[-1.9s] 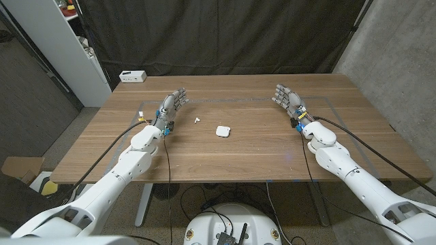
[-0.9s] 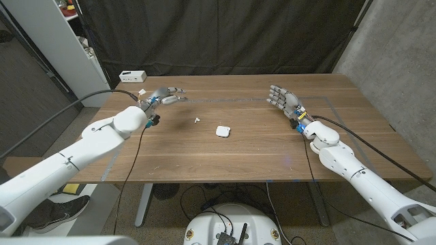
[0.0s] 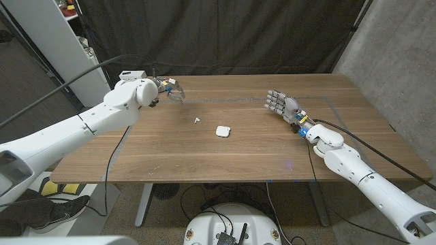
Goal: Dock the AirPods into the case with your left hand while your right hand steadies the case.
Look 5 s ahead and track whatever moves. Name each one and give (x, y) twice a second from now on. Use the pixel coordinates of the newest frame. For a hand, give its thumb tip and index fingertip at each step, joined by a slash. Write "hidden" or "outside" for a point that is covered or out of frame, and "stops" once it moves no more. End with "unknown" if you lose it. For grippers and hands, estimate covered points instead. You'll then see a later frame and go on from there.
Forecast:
white earbud: (197, 120) (197, 120) (197, 120) (197, 120) (197, 120) (197, 120) (197, 120) (197, 120) (198, 121) (200, 121) (207, 118)
left robot hand: (182, 102)/(184, 97) (185, 103)/(189, 99) (191, 108)/(193, 105) (196, 116)/(199, 113) (196, 118)/(199, 116) (196, 119)/(199, 117) (196, 120)/(199, 118) (196, 120)/(199, 118) (197, 121)/(200, 119) (199, 121)/(202, 119) (206, 118)/(209, 117)
right robot hand: (265, 105)/(269, 91) (263, 107)/(267, 93) (266, 109)/(270, 95) (269, 112)/(274, 97) (272, 113)/(277, 99) (273, 113)/(279, 99) (274, 114)/(280, 100) (275, 115)/(281, 100) stops

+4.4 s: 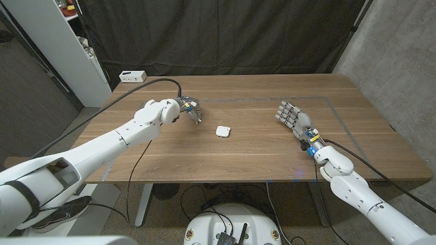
white earbud: (199, 121) (206, 119) (213, 117) (220, 114) (222, 115) (223, 117) (223, 119) (221, 122) (221, 123) stops
left robot hand: (198, 121)/(201, 120) (205, 119)/(208, 117) (212, 117)/(215, 115) (219, 114)/(221, 112) (220, 115)/(223, 113) (222, 116)/(225, 115) (222, 118)/(225, 117) (220, 122)/(223, 120) (220, 123)/(223, 121) stops
right robot hand: (276, 116)/(282, 102) (277, 117)/(283, 103) (277, 117)/(283, 103) (278, 118)/(284, 103) (281, 119)/(287, 105) (283, 120)/(290, 106) (284, 121)/(291, 107) (285, 122)/(292, 108) stops

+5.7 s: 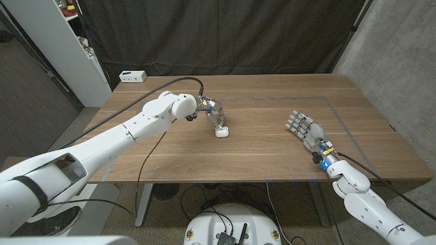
right robot hand: (286, 125)/(294, 111) (286, 126)/(294, 112) (286, 127)/(294, 113) (287, 127)/(296, 114) (287, 127)/(296, 114) (286, 127)/(295, 114) (286, 127)/(294, 114) (287, 127)/(295, 114) (287, 128)/(295, 114) (286, 128)/(293, 115) (276, 131)/(276, 118)

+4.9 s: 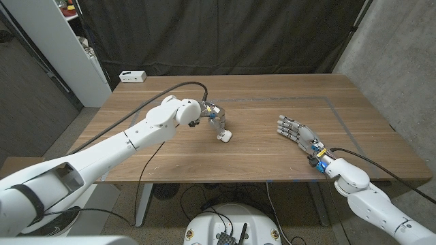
right robot hand: (278, 131)/(280, 116) (267, 133)/(261, 126) (260, 136)/(253, 134) (253, 138)/(246, 138) (246, 139)/(240, 138) (242, 140)/(237, 140) stops

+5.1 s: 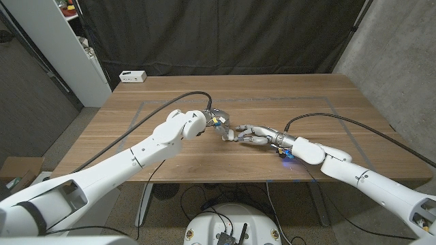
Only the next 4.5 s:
left robot hand: (225, 136)/(228, 134) (225, 137)/(227, 130) (223, 137)/(228, 124) (220, 132)/(230, 122) (217, 131)/(229, 123) (215, 130)/(228, 124) (214, 132)/(228, 130) (213, 134)/(227, 133) (214, 132)/(228, 130) (215, 125)/(230, 122)
right robot hand: (240, 139)/(234, 140) (240, 139)/(234, 140) (240, 139)/(234, 140) (240, 139)/(234, 139) (241, 137)/(235, 137) (241, 135)/(235, 134) (241, 134)/(236, 132) stops

